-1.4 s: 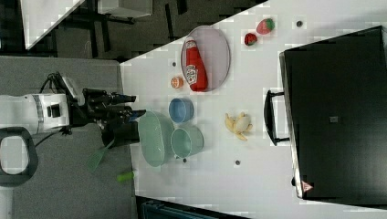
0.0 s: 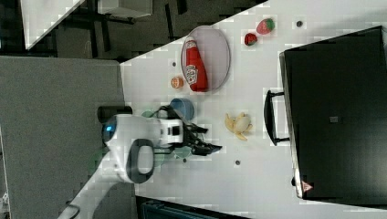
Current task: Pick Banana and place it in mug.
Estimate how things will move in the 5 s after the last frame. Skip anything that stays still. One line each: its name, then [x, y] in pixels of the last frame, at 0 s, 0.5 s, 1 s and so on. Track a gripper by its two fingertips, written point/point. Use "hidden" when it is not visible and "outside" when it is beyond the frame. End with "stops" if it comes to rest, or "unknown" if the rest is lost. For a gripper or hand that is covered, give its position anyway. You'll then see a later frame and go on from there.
peeled yellow toy banana: [239, 125] [239, 125] [239, 125] [230, 130] [193, 130] [144, 126] [144, 135] [152, 143] [165, 143] [177, 143] [184, 143]
black robot gripper: [207, 130]/[222, 148] [219, 127]/[230, 140] [232, 124]/[239, 132] [227, 128]/[234, 136] [192, 129]/[199, 138] [144, 126]/[152, 134] [143, 136]/[150, 143] [149, 143]/[156, 151] [154, 141]/[162, 153] [160, 139]/[169, 154] [156, 134]/[168, 155]

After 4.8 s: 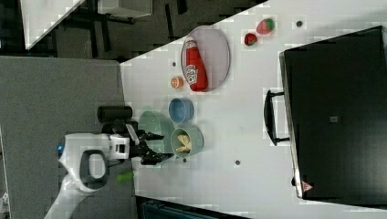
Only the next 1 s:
black robot gripper: [164, 137]/[174, 155] [145, 130]/[160, 155] [127, 123]/[148, 155]

